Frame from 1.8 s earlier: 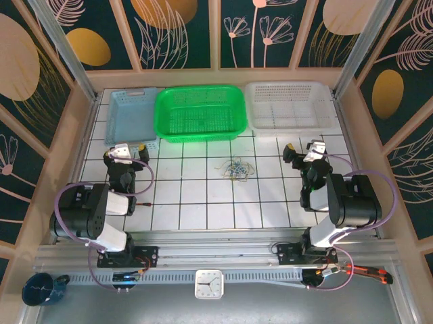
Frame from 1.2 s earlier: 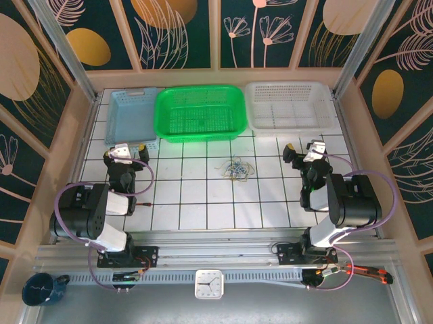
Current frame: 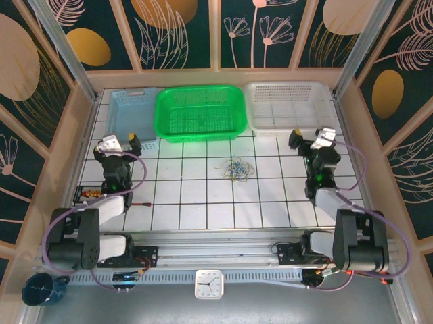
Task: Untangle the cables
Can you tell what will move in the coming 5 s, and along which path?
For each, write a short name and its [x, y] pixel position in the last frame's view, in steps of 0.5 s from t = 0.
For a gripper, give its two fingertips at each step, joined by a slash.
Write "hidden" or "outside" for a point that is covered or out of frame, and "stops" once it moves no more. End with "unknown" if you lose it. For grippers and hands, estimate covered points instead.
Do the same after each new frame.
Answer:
green plastic basket: [200, 113] [200, 113] [200, 113] [200, 113] [200, 113] [200, 113] [201, 113] [207, 112] [210, 111] stops
robot's left gripper: [104, 142]/[129, 135] [111, 125]/[132, 116] [155, 134]/[172, 128] [155, 136]/[174, 128] [147, 97]/[170, 90] [149, 108]/[171, 104] [153, 113]/[174, 110] [163, 108]/[184, 104] [157, 107]/[179, 104] [163, 126]/[183, 119] [199, 160]/[214, 150]
robot's right gripper: [298, 130]/[321, 135] [303, 115]/[320, 125] [261, 147]/[276, 153] [250, 157]/[266, 162] [253, 151]/[271, 156] [257, 151]/[276, 156] [259, 151]/[277, 157] [260, 151]/[279, 156] [260, 153]/[279, 158] [251, 160]/[268, 164] [241, 163]/[257, 166]

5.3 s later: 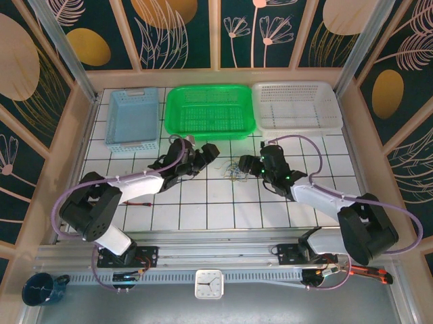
thin yellow cable: [236, 168] [236, 168] [236, 168] [236, 168] [236, 168] [236, 168] [236, 168] [236, 166] [237, 155] [232, 134] [218, 114]
robot's left gripper: [206, 162]/[218, 151] [205, 162]/[219, 154] [205, 155]/[221, 151] [206, 156]/[219, 162] [211, 160]/[222, 165] [214, 161]/[223, 166] [217, 162]/[223, 165] [221, 162]/[221, 162] [223, 146]/[223, 146] [224, 136]/[224, 136] [197, 109]/[197, 109]
robot's right gripper: [243, 160]/[259, 163] [239, 156]/[252, 158] [251, 155]/[263, 159] [253, 157]/[266, 160] [253, 158]/[266, 161] [253, 158]/[266, 161] [253, 158]/[266, 161] [253, 159]/[266, 162] [246, 160]/[260, 162] [239, 154]/[253, 155] [239, 154]/[253, 156]

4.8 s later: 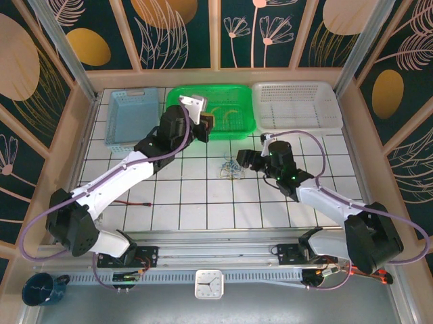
thin yellow cable: [225, 115] [208, 113] [213, 118] [213, 121] [206, 121] [193, 121] [179, 112] [143, 108] [137, 119] stops
robot's left gripper: [211, 116]/[211, 116] [195, 113]/[195, 113] [201, 121]/[201, 121] [202, 121]/[202, 121] [189, 115]/[189, 115] [177, 103]/[177, 103] [158, 92]/[158, 92] [116, 94]/[116, 94] [111, 109]/[119, 105] [116, 108]/[134, 100] [167, 127]/[185, 125]
robot's right gripper: [239, 153]/[253, 155] [234, 136]/[247, 140] [222, 111]/[228, 119] [220, 111]/[220, 112] [237, 121]/[237, 121] [237, 126]/[237, 126] [236, 125]/[241, 131] [244, 131]/[251, 136] [250, 146]/[259, 151] [250, 155]/[260, 160] [249, 158]/[259, 163]

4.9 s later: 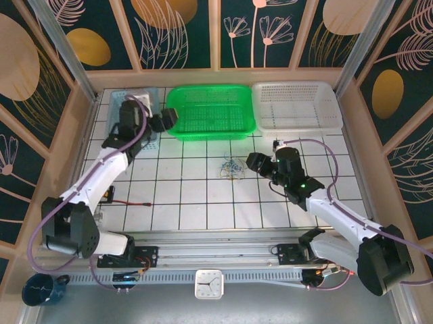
tangle of thin coloured cables: [233, 168] [233, 168] [233, 168] [233, 168] [232, 168] [231, 167] [228, 167] [225, 167] [222, 167] stops
thin yellow cable: [233, 169] [233, 169] [233, 169] [233, 169] [232, 168] [230, 166] [228, 165] [225, 165] [222, 164] stops
robot's left gripper: [153, 115]/[171, 112] [204, 155]/[217, 156] [220, 161]/[229, 163] [225, 160]/[231, 161] [229, 161]/[229, 161] [233, 150]/[233, 150] [226, 161]/[226, 161] [221, 158]/[221, 158] stops
robot's right gripper: [249, 158]/[260, 162] [247, 159]/[257, 164] [246, 162]/[255, 167] [241, 159]/[250, 163] [239, 160]/[247, 165] [239, 161]/[247, 166] [240, 155]/[248, 160] [243, 155]/[248, 159] [229, 160]/[232, 165] [223, 161]/[226, 166] [222, 161]/[222, 161]

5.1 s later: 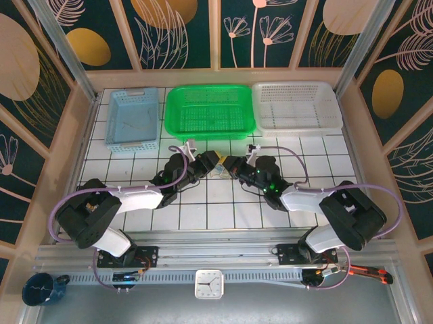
thin yellow cable: [221, 162] [221, 151] [222, 149] [221, 148] [225, 138] [230, 126] [234, 118] [231, 124] [226, 132] [215, 137] [208, 142]
robot's left gripper: [217, 157]/[220, 154] [198, 160]/[213, 156] [201, 160]/[217, 163] [211, 154]/[223, 158] [216, 157]/[220, 158] [212, 161]/[219, 164] [206, 151]/[223, 155] [203, 144]/[222, 153] [194, 137]/[215, 154] [195, 134]/[214, 153] [202, 137]/[214, 149]
robot's right gripper: [221, 160]/[221, 160] [221, 145]/[222, 145] [222, 144]/[222, 144] [221, 144]/[221, 144] [217, 131]/[218, 131] [227, 113]/[227, 113] [238, 116]/[238, 116] [235, 122]/[235, 122] [232, 131]/[232, 131] [217, 135]/[217, 135] [210, 141]/[211, 141]

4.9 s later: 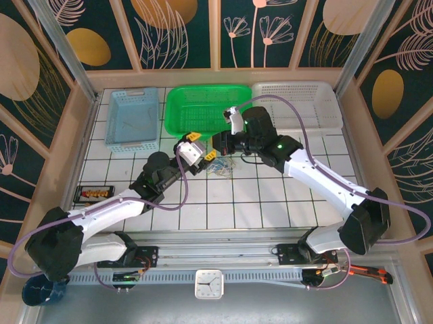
thin yellow cable: [208, 142] [207, 142] [206, 142] [198, 136] [170, 111] [155, 107] [140, 103] [136, 108] stops
robot's left gripper: [201, 136]/[214, 149] [204, 139]/[214, 149] [209, 143]/[212, 146] [202, 139]/[202, 139] [161, 107]/[161, 107] [127, 87]/[127, 87] [120, 102]/[138, 98] [116, 91]/[140, 85] [148, 116]/[168, 111] [150, 129]/[165, 119] [150, 129]/[165, 119]
robot's right gripper: [211, 141]/[211, 141] [210, 140]/[210, 140] [209, 141]/[209, 141] [210, 137]/[219, 135] [223, 142]/[232, 143] [224, 151]/[233, 153] [227, 151]/[236, 152] [229, 153]/[239, 154] [220, 151]/[230, 151] [213, 153]/[224, 152] [210, 150]/[221, 150]

